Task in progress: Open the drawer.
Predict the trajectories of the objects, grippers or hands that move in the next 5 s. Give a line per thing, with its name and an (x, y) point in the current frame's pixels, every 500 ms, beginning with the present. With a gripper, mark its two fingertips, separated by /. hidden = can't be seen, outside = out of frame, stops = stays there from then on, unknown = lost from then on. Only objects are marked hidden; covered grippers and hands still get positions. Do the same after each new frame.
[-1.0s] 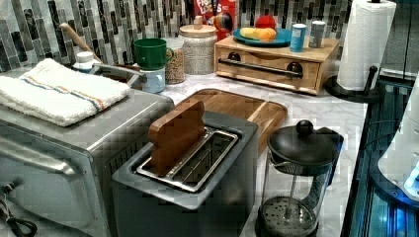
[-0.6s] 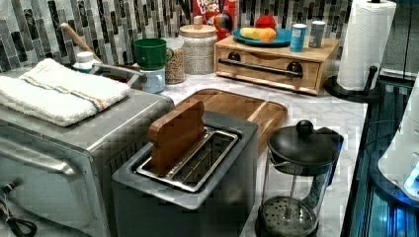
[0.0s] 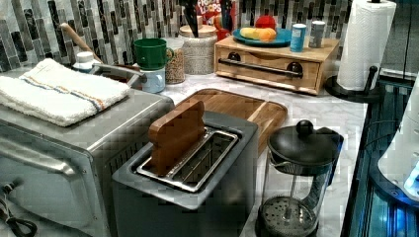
black robot gripper: (196, 37)/(226, 27) (224, 47)/(240, 36) (235, 39)/(248, 27) (240, 45)/(252, 34) (236, 58)/(248, 46) (243, 68)/(254, 55) (247, 74)/(258, 62) (246, 78)/(258, 66) (247, 81)/(261, 68) (243, 82)/(259, 69) (232, 85)/(253, 73)

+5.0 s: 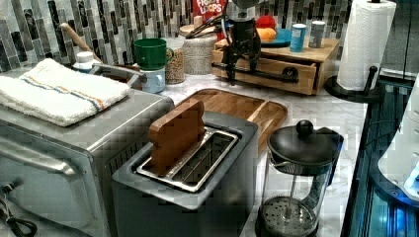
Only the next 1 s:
wooden drawer with black handle: (270, 65) (258, 75) (253, 78)
black robot gripper: (232, 85)/(253, 73) (218, 100)/(236, 86) (212, 107)/(230, 92)

